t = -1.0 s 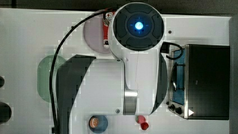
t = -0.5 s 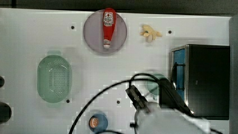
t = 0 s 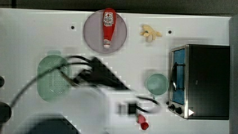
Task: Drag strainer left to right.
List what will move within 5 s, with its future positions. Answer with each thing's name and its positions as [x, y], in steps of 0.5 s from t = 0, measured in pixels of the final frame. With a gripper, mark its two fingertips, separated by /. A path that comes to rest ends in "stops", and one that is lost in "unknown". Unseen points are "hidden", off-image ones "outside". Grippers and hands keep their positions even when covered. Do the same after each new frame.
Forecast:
green oval strainer: [54, 79] [54, 79] [54, 79] [54, 79] [54, 79] [57, 79] [64, 78] [75, 79] [85, 79] [100, 82] [110, 81]
gripper: [110, 98]/[89, 78] [54, 94]/[40, 79] [42, 95]/[36, 78] [56, 91]/[54, 76] [66, 88]/[66, 73] [69, 83]/[68, 69] [77, 86]/[78, 71] [83, 88]/[84, 73] [95, 87]/[96, 72] [109, 90]/[110, 75] [118, 88]/[119, 73]

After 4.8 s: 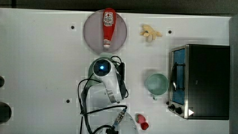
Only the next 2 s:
green oval strainer: [105, 81] [117, 80] [121, 81] [125, 81] [128, 81]
gripper: [114, 88]/[115, 73] [126, 87]/[126, 73] [137, 87]/[138, 72] [131, 86]/[127, 70] [128, 99]/[117, 80]

